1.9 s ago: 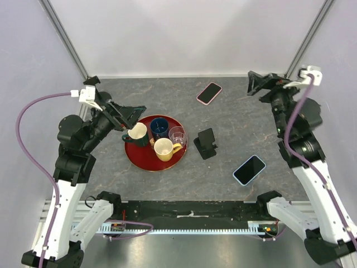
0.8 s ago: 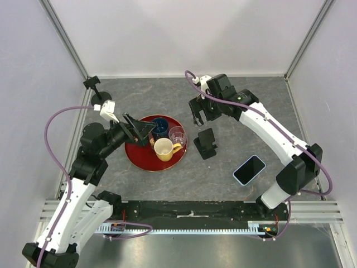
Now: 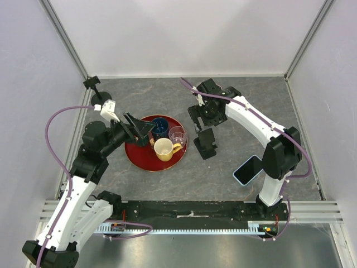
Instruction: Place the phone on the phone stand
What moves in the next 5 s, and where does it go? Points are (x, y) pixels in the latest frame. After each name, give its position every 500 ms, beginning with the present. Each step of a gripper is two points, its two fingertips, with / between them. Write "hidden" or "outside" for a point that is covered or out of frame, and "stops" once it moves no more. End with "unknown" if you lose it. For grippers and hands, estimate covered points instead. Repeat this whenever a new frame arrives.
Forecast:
black folding phone stand: (206, 143) (206, 143) (206, 143) (206, 143) (203, 124) (187, 89) (184, 82) stops
robot's left gripper: (144, 126)/(154, 123) (144, 126)/(154, 123) (144, 126)/(153, 123) (144, 126)/(153, 123) (143, 126)/(153, 123) (142, 128)/(152, 125) (147, 105)/(156, 102) (153, 69)/(162, 67) (153, 78)/(164, 76) (155, 78)/(165, 77) (156, 79)/(166, 78)
robot's right gripper: (197, 132)/(214, 125) (198, 135)/(215, 129) (199, 136)/(215, 130) (199, 137)/(213, 132) (197, 121)/(212, 117) (182, 78)/(197, 79) stops

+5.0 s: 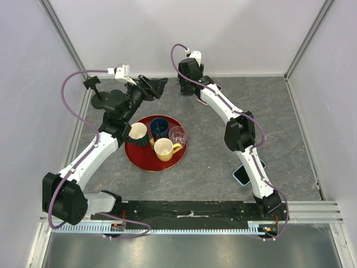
black folding phone stand: (186, 82) (185, 84) (186, 84) (185, 84) (182, 85) stops
robot's left gripper: (156, 79)/(166, 78) (157, 80)/(167, 79) (157, 81)/(168, 80) (158, 82)/(169, 81) (158, 82)/(169, 81) (158, 82)/(169, 81) (158, 82)/(169, 82) (161, 87)/(172, 86) stops
robot's right gripper: (183, 78)/(196, 78) (180, 78)/(197, 79) (183, 90)/(198, 88) (181, 90)/(196, 86) (178, 92)/(192, 87) (172, 93)/(186, 88) (190, 79)/(207, 81) (185, 82)/(200, 83) (181, 88)/(191, 86) (181, 89)/(191, 88) (183, 90)/(192, 88)

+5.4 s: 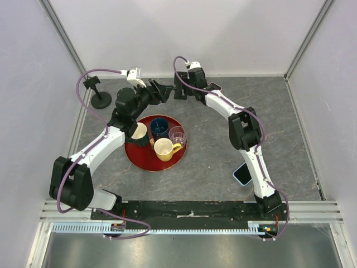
phone with pink case: (209, 93) (209, 93) (209, 93) (210, 94) (211, 96) (213, 97) (214, 98) (215, 98) (213, 100) (211, 95) (207, 91)
robot's left gripper: (161, 87)/(172, 86) (161, 87)/(172, 86) (161, 87)/(172, 86) (162, 88)/(173, 87) (162, 88)/(173, 88) (162, 88)/(173, 87) (163, 87)/(173, 87) (164, 86)/(175, 85) (171, 88)/(182, 88) (185, 93)/(193, 94) (191, 101)/(200, 101)
robot's right gripper: (185, 90)/(195, 88) (190, 85)/(207, 85) (199, 82)/(215, 85) (198, 91)/(214, 92) (202, 95)/(217, 97) (208, 101)/(224, 103) (208, 97)/(224, 100) (211, 95)/(223, 97) (209, 97)/(221, 98) (208, 92)/(220, 94) (206, 84)/(216, 89)

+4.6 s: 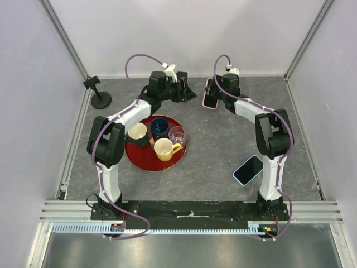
phone with pink case: (211, 94) (206, 90) (200, 91) (196, 93) (195, 95) (194, 96) (191, 97) (189, 97) (187, 95) (186, 94) (185, 94)
robot's left gripper: (188, 96)/(196, 96) (191, 101)/(200, 101) (195, 101)/(197, 102) (191, 98)/(191, 98) (190, 103)/(191, 103) (189, 105)/(190, 105) (187, 105)/(188, 105) (188, 104)/(188, 104) (184, 105)/(184, 105) (181, 102)/(181, 102) (181, 101)/(182, 101)
robot's right gripper: (208, 89)/(220, 92) (204, 85)/(214, 91) (197, 87)/(206, 92) (192, 81)/(203, 86) (194, 78)/(207, 84) (193, 79)/(206, 85) (189, 84)/(202, 90) (188, 83)/(200, 88) (192, 83)/(192, 83) (186, 81)/(199, 86) (184, 81)/(196, 86)

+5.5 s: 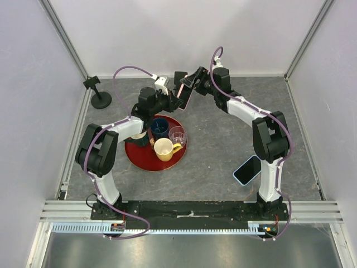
phone with pink case: (185, 94) (182, 94) (173, 79) (175, 78) (177, 74) (179, 74) stops
robot's left gripper: (182, 101)/(182, 101) (168, 94)/(178, 96) (151, 90)/(162, 89) (150, 91)/(161, 90) (151, 90)/(162, 90) stops
robot's right gripper: (184, 81)/(192, 86) (180, 82)/(192, 86) (170, 67)/(185, 69) (170, 68)/(185, 68) (171, 64)/(186, 64) (174, 65)/(188, 65) stops

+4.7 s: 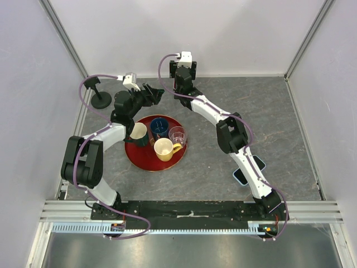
robot's left gripper: (153, 91)/(163, 90) (153, 91)/(163, 90) (153, 91)/(163, 90) (153, 91)/(163, 90) (153, 92)/(163, 91) (143, 96)/(150, 91) (102, 100)/(105, 86) (90, 101)/(87, 87) (84, 87)/(82, 74) (87, 94)/(84, 81) (87, 89)/(84, 77)
robot's right gripper: (176, 66)/(190, 66) (175, 66)/(190, 65) (172, 66)/(189, 66) (174, 71)/(190, 70) (176, 58)/(195, 58) (179, 67)/(197, 65) (190, 63)/(208, 62) (208, 61)/(225, 61) stops

